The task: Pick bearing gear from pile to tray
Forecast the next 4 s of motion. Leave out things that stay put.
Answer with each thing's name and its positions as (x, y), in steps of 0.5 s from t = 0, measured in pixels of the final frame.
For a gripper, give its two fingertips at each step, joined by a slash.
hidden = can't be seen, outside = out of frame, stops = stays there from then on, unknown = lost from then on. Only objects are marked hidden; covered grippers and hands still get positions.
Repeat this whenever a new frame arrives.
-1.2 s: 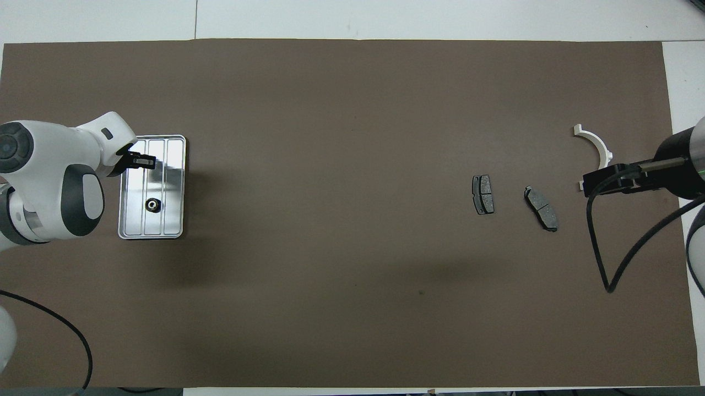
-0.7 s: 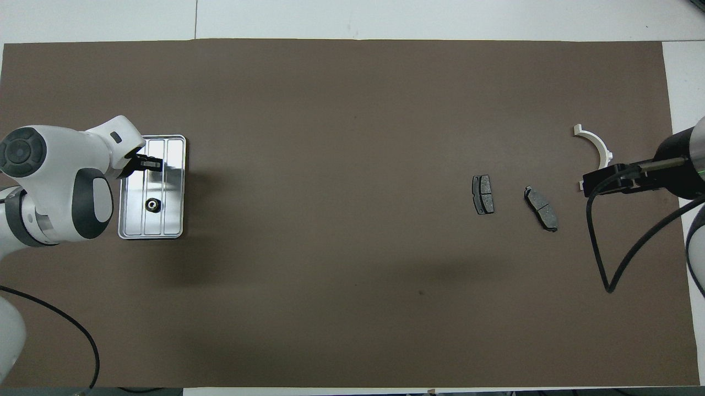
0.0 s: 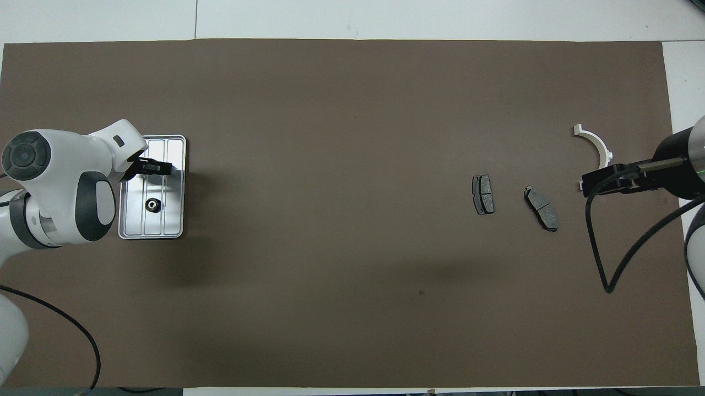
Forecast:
robot's left gripper: (163, 165)/(133, 161) (145, 139)/(106, 136) (100, 133)/(49, 138) (66, 177)/(7, 181) (85, 183)/(26, 185) (79, 186)/(20, 187) (95, 189)/(36, 187) stops

